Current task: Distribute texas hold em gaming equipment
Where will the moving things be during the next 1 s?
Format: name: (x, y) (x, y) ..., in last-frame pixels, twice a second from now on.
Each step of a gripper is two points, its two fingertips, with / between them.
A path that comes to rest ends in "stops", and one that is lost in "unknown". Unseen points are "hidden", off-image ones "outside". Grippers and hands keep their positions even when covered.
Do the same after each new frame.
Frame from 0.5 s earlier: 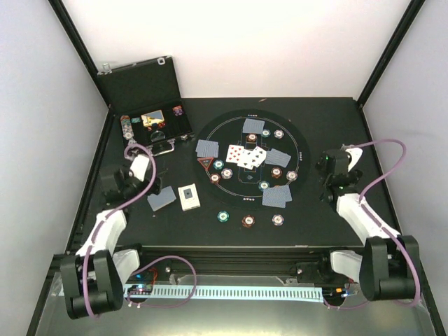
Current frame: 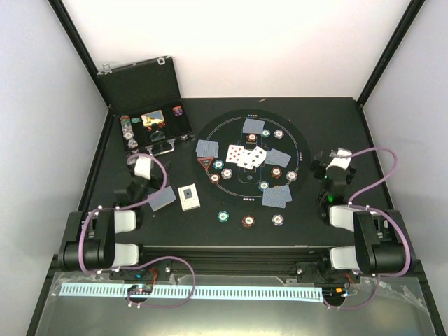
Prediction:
robot's left gripper: (149, 156)/(171, 163) (142, 143)/(167, 148) (144, 148)/(168, 152)

